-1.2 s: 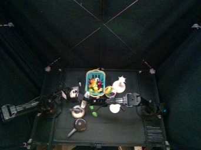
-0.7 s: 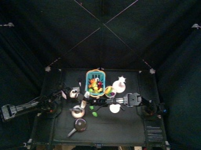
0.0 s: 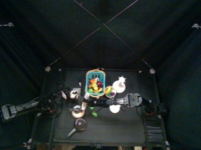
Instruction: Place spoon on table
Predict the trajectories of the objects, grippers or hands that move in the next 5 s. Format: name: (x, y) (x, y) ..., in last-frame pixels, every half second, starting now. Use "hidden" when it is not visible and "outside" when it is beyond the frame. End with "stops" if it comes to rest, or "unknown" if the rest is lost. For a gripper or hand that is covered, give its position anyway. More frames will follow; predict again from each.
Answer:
white utensil holder: (75, 93) (76, 93) (76, 93) (78, 91) (78, 90) stops
robot's right gripper: (78, 101) (78, 100) (78, 99) (79, 98) (80, 97) (80, 96) (80, 97) (79, 96) (79, 96) (77, 96) (77, 97)

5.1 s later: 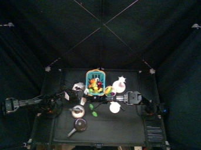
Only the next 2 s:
robot's right gripper: (76, 97) (75, 99) (77, 101) (84, 105) (98, 107)

